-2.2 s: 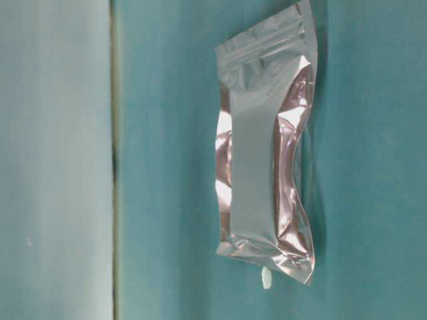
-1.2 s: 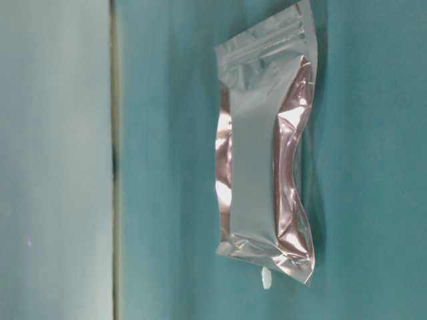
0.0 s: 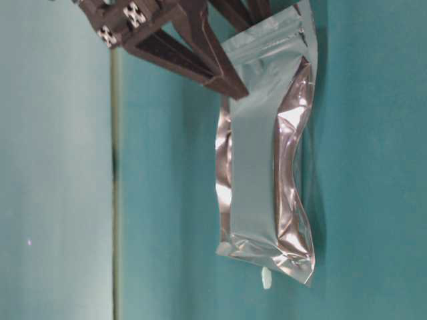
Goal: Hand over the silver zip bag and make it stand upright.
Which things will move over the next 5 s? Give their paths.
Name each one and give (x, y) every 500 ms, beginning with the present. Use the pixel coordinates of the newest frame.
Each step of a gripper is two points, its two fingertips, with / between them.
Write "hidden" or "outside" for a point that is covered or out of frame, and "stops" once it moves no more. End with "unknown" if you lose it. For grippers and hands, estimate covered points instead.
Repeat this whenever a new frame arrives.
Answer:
silver zip bag: (262, 152) (261, 152) (235, 148) (154, 103) (129, 100) (121, 137) (118, 147) (132, 149) (133, 155) (136, 154) (140, 154)
left gripper: (242, 95)/(268, 57) (253, 82)/(265, 62) (215, 80)/(219, 73) (85, 68)/(81, 65) (54, 83)/(51, 83) (48, 132)/(46, 132) (57, 146)/(55, 146) (75, 150)/(72, 150) (77, 158)/(75, 158) (84, 155)/(81, 155) (91, 154)/(89, 154)

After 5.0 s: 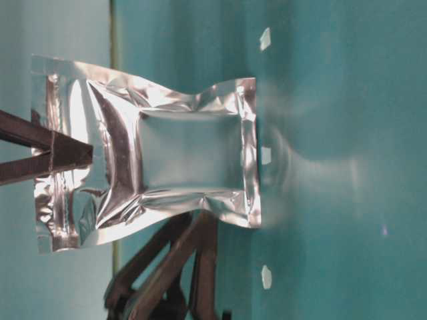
left gripper: (91, 154)/(89, 154) (94, 154)/(92, 154) (97, 152)/(95, 152) (100, 150)/(98, 150) (106, 146)/(101, 146) (73, 139)/(70, 142) outside outside outside outside outside
right gripper: (209, 212)/(187, 209) (225, 168)/(199, 170) (228, 152)/(207, 157) (228, 142)/(214, 149) (228, 139)/(217, 147) (226, 139)/(218, 146) (227, 141)/(219, 148) (229, 145)/(221, 151) stops

